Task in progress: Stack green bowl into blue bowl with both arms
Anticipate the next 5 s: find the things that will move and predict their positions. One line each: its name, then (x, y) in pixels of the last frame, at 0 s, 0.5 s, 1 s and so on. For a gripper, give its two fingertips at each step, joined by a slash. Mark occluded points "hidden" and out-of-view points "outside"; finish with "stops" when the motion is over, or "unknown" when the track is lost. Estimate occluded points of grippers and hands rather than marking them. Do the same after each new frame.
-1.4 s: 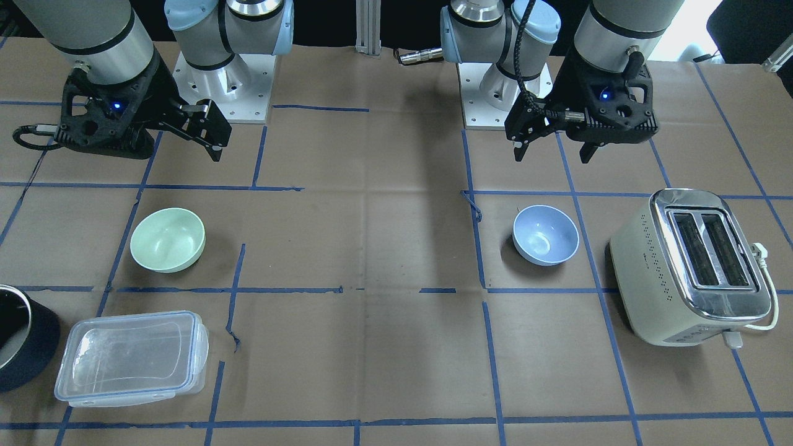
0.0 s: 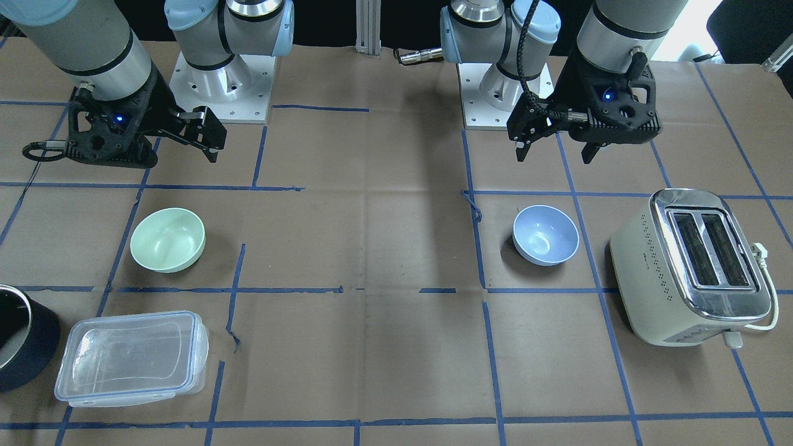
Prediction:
green bowl: (167, 240) (167, 240) (167, 240) (167, 240) (167, 240) (167, 240) (167, 240) (164, 240) (152, 240) (141, 240) (143, 228)
blue bowl: (545, 235) (545, 235) (545, 235) (545, 235) (545, 235) (544, 235) (543, 234) (528, 236) (480, 248) (431, 259) (399, 268)
robot's left gripper: (581, 159)/(521, 157) (584, 157)/(523, 155) (590, 168)/(533, 166) (563, 200)/(516, 196) (543, 223)/(501, 219) (534, 228)/(496, 225) (516, 229)/(503, 228) (506, 232)/(504, 232) (446, 244)/(444, 244) (378, 263)/(376, 263) (347, 269)/(345, 269)
robot's right gripper: (214, 157)/(153, 151) (165, 150)/(107, 149) (116, 152)/(62, 151) (123, 190)/(72, 186) (146, 223)/(100, 221) (166, 235)/(122, 233) (158, 244)/(119, 242) (137, 248)/(134, 247) (117, 253)/(115, 253) (106, 238)/(103, 238) (114, 215)/(111, 215)

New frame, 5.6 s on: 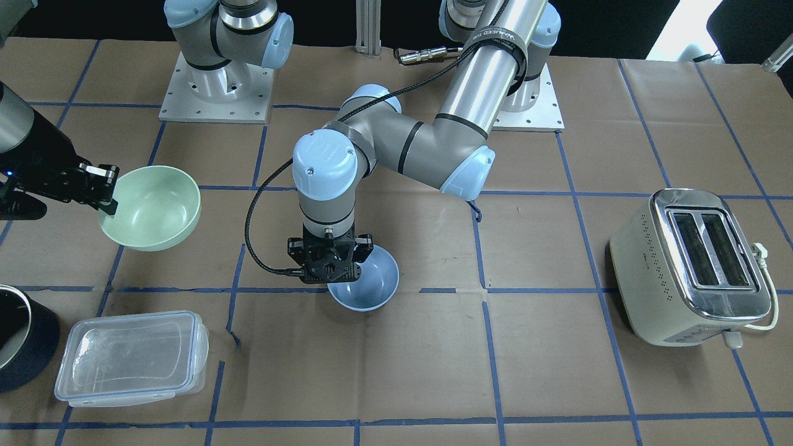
green bowl: (150, 208) (153, 209) (202, 225) (287, 251) (347, 263) (355, 267) (363, 270) stops
robot's left gripper: (341, 268)/(325, 269) (396, 253)/(343, 252) (488, 184)/(429, 176) (546, 165)/(485, 160) (567, 157)/(506, 154) stops
robot's right gripper: (114, 210)/(111, 210) (115, 210)/(112, 210) (147, 223)/(144, 223) (255, 246)/(252, 246) (324, 259)/(321, 258) (331, 262)/(329, 261) (331, 261)/(329, 261) (343, 265)/(317, 259) (337, 254)/(289, 243) (257, 181)/(201, 171) (229, 142)/(171, 132)

